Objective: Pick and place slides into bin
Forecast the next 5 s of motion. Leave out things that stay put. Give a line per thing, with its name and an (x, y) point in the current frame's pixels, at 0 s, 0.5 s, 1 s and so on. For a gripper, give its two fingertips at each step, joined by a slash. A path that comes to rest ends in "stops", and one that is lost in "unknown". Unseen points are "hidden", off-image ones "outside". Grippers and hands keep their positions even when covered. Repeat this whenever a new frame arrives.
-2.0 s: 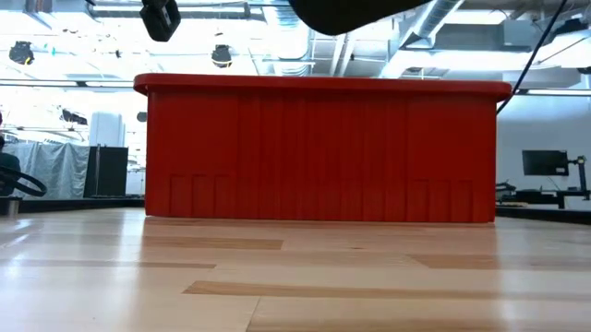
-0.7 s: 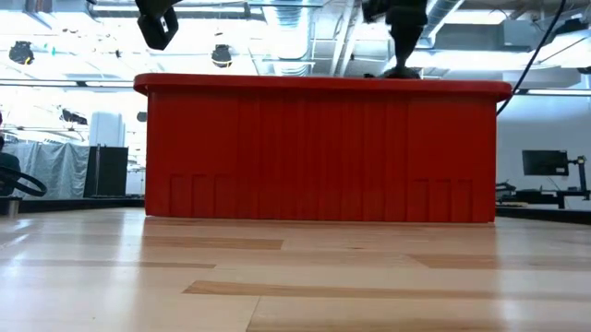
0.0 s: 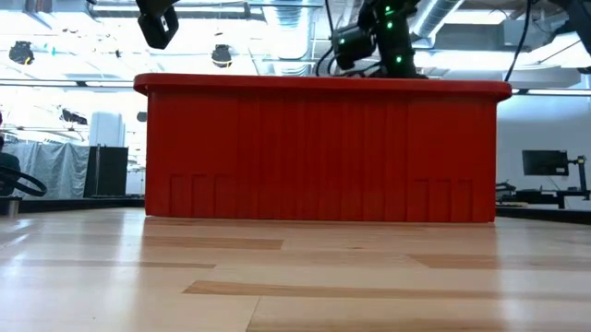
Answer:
robot's right gripper: (412, 133)/(412, 133) (410, 155)/(410, 155) (405, 157)/(405, 157) (397, 159)/(397, 158) (408, 157)/(407, 156) (396, 125)/(397, 124) outside outside outside outside outside/(486, 6)

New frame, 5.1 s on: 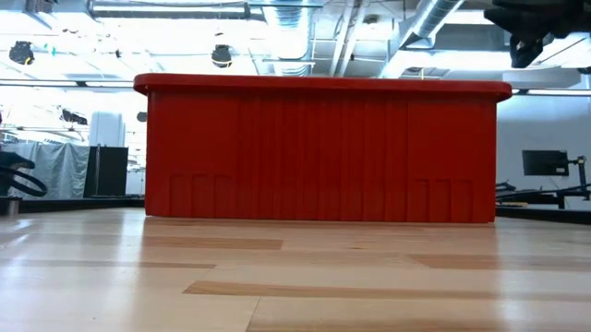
robot's left gripper: outside outside outside outside outside outside outside outside (118, 32)/(103, 15) (124, 62)/(113, 48) (118, 72)/(104, 59)
robot's right gripper: (492, 1)/(484, 12) outside/(491, 6) outside/(495, 10) (510, 3)/(497, 16) (509, 5)/(495, 17) outside/(524, 2) outside (519, 40)/(504, 53) (495, 56)/(485, 67) stops

